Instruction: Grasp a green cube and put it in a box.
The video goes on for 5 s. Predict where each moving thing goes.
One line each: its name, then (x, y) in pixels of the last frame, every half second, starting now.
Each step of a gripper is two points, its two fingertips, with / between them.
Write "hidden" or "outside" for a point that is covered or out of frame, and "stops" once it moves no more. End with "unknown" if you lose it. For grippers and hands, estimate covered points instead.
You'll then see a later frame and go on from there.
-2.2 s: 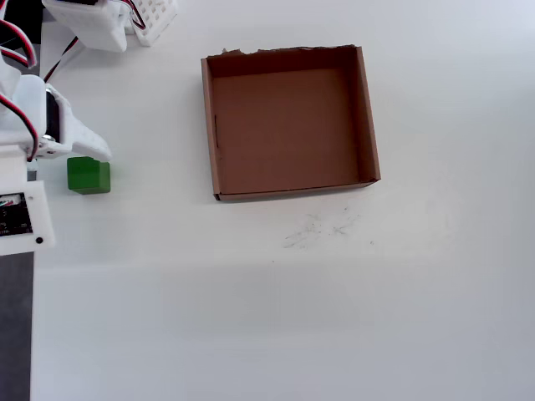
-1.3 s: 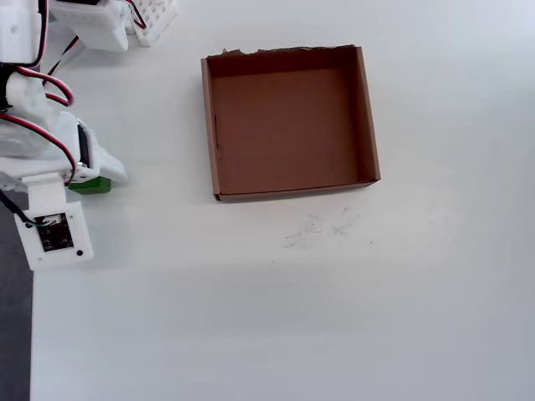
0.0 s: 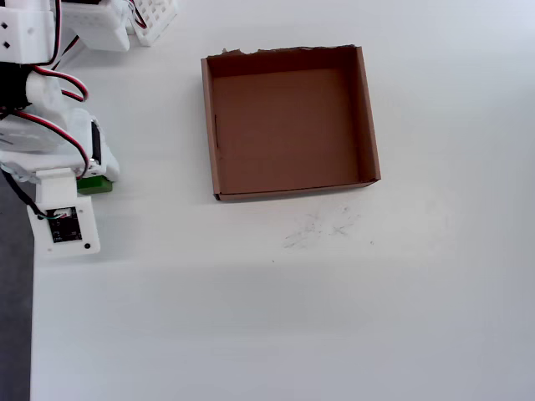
green cube: (91, 175) (108, 169) (158, 155) (217, 123) (255, 102) (250, 105) stops
gripper: (79, 190)/(91, 189) (92, 185)/(103, 185) (148, 168)/(158, 169) (202, 129)/(213, 129) (234, 121)/(244, 119) (232, 121)/(247, 118) (225, 125)/(252, 121) (162, 168)/(179, 169) (109, 166)/(120, 167) (97, 140)/(106, 141) (101, 118)/(110, 119)

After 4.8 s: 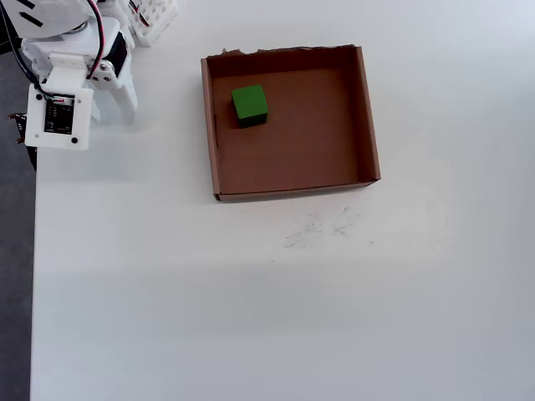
gripper: (100, 125)/(108, 126) (102, 116)/(112, 118) (104, 115)/(115, 117) (105, 115)/(123, 119) stops

